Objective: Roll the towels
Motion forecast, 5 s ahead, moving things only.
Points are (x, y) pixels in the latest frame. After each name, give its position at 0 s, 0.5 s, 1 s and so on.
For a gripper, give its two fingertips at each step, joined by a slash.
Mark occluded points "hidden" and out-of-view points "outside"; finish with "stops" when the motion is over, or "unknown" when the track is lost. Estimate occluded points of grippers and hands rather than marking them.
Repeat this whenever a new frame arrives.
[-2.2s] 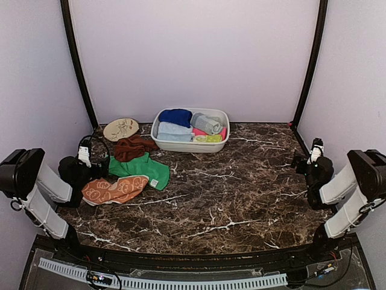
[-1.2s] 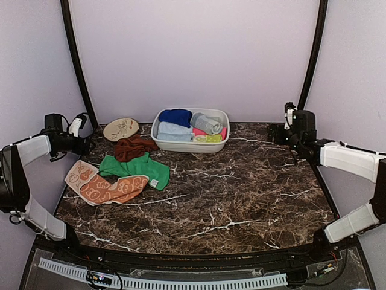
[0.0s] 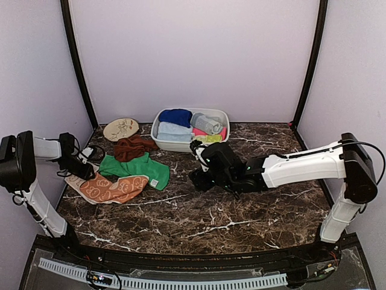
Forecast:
orange bunny-print towel: (106, 187) (106, 187) (106, 187) (101, 167) (108, 154) (101, 146) (108, 144) (133, 148) (171, 164) (184, 179) (184, 184)
robot's left gripper: (90, 174)/(95, 176) (90, 173)/(94, 175) (91, 174)/(92, 174) (83, 129)/(83, 129) (89, 97)/(89, 97) (82, 95)/(82, 95) (83, 87)/(83, 87) (86, 80)/(86, 80) (124, 126)/(124, 126) (144, 148)/(145, 148) (148, 148)/(149, 148)
robot's right gripper: (189, 176)/(206, 166) (186, 174)/(200, 165) (187, 175)/(198, 169) (178, 176)/(190, 167) (127, 164)/(149, 145) (97, 188)/(114, 171) (122, 177)/(123, 177) (171, 141)/(171, 141) (216, 166)/(216, 166) (232, 173)/(241, 171) (213, 177)/(228, 168)

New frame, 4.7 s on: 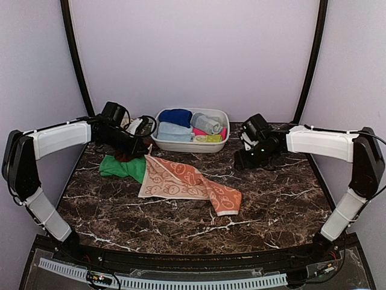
orange bunny-print towel: (186, 184) (182, 184) (178, 183) (176, 184) (186, 192) (196, 194) stops
robot's left gripper: (148, 152)/(148, 152) (148, 147)/(149, 148) (147, 147)/(148, 147) (142, 146)/(142, 146) (145, 161)/(145, 161) (149, 157)/(149, 158) (149, 157)/(149, 158) (148, 158)/(149, 158) (148, 158)/(148, 158) (149, 152)/(149, 152) (149, 152)/(150, 153)
robot's right gripper: (234, 167)/(249, 164) (207, 212)/(222, 197) (214, 221)/(221, 213) (215, 203)/(216, 203) (245, 204)/(248, 203) (251, 169)/(263, 169) (224, 201)/(237, 197) (224, 200)/(229, 198) (238, 186)/(238, 186) (250, 172)/(254, 170) (229, 196)/(241, 192)

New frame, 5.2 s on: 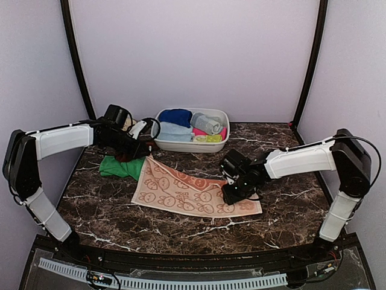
robot's left gripper: (149, 153)/(150, 153) (149, 155)/(149, 155) (147, 157)/(149, 158) (144, 159)/(149, 167) (156, 150)/(158, 161) (164, 153)/(161, 163) (160, 159)/(159, 165) (160, 159)/(158, 167) (162, 156)/(162, 157) (157, 157)/(157, 158) (153, 175)/(153, 175)
robot's right gripper: (225, 200)/(234, 196) (230, 198)/(236, 196) (238, 197)/(238, 197) (243, 190)/(243, 190) (247, 184)/(248, 184) (249, 183)/(249, 183) (254, 181)/(254, 181) (258, 177)/(258, 177) (259, 175)/(259, 175) (265, 171)/(265, 171) (265, 188)/(266, 188)

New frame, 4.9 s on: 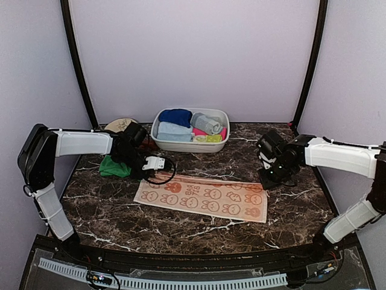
orange bunny-print towel: (201, 196) (201, 199) (201, 202) (201, 202) (201, 202) (202, 202) (203, 202) (203, 202) (204, 202) (209, 203) (209, 203)
robot's left gripper: (153, 175)/(153, 176) (148, 180)/(148, 180) (145, 195)/(145, 195) (143, 194)/(141, 210) (152, 182)/(152, 196) (152, 194)/(151, 206) (158, 206)/(156, 218) (150, 187)/(151, 196) (148, 198)/(148, 206) (147, 208)/(146, 218) (151, 197)/(150, 208)
robot's right gripper: (266, 184)/(266, 184) (263, 204)/(263, 204) (263, 216)/(263, 216) (259, 223)/(270, 218) (251, 198)/(257, 198) (262, 204)/(266, 204) (266, 187)/(270, 187) (253, 202)/(256, 202) (261, 211)/(262, 211) (268, 203)/(272, 202) (266, 194)/(281, 194)

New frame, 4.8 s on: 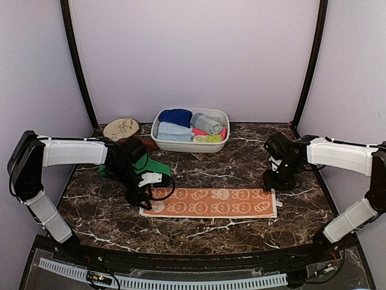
orange bunny-print towel: (209, 203) (209, 203) (208, 203) (215, 202) (217, 202) (216, 202) (218, 200) (230, 195) (226, 196) (215, 197) (207, 197)
robot's left gripper: (151, 198)/(150, 209) (149, 198)/(148, 208) (150, 201)/(149, 210) (152, 202)/(151, 212) (152, 201)/(152, 211) (154, 197)/(153, 206) (154, 198)/(153, 208) (154, 198)/(153, 208) (146, 191)/(147, 200) (142, 193)/(143, 202) (140, 192)/(141, 201)
robot's right gripper: (265, 190)/(279, 190) (266, 202)/(277, 202) (268, 203)/(268, 203) (278, 197)/(279, 197) (272, 192)/(287, 190) (268, 193)/(283, 194) (270, 196)/(271, 196) (283, 179)/(283, 179) (259, 175)/(259, 175) (220, 182)/(220, 182) (201, 184)/(201, 184)

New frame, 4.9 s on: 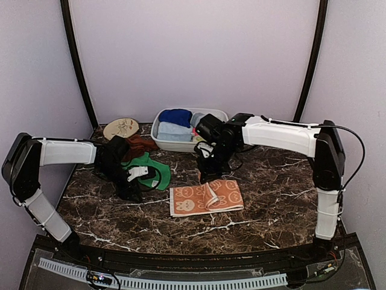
orange bunny-print towel: (208, 197) (202, 199) (200, 199) (197, 199) (194, 200) (195, 201) (199, 204) (206, 207) (209, 207) (209, 207) (213, 209)
robot's left gripper: (141, 192)/(141, 201) (141, 192)/(142, 201) (142, 192)/(143, 201) (142, 192)/(143, 201) (142, 192)/(143, 201) (147, 184)/(148, 193) (167, 198)/(166, 206) (181, 180)/(182, 189) (177, 170)/(177, 183) (184, 196)/(181, 208) (197, 192)/(197, 201)
robot's right gripper: (202, 183)/(202, 183) (189, 188)/(189, 188) (189, 185)/(190, 185) (180, 187)/(180, 187) (163, 192)/(174, 193) (198, 181)/(204, 182) (223, 196)/(225, 196) (230, 221)/(234, 221) (198, 181)/(202, 182) (200, 191)/(202, 192) (204, 186)/(206, 187)

